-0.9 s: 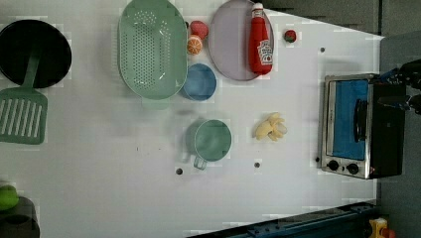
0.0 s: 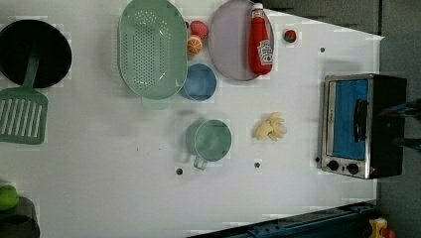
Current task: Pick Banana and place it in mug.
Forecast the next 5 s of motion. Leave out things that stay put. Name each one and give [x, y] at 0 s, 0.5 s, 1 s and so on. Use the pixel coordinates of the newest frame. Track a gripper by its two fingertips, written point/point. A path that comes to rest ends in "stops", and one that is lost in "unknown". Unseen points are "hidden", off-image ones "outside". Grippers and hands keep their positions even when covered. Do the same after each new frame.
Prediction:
peeled toy banana: [270, 127] [270, 127] [271, 127] [270, 127] [276, 122] [324, 119] [359, 112] [286, 138] [228, 145] [224, 148] [214, 143]
black robot gripper: [380, 113]/[393, 141] [313, 120]/[329, 141] [267, 124]/[284, 139] [259, 128]/[273, 135] [266, 125]/[276, 130] [314, 123]/[324, 129] [347, 116]/[358, 127] [275, 142]/[286, 149] [218, 148]/[230, 156] [215, 140]/[231, 157] [217, 134]/[237, 157]

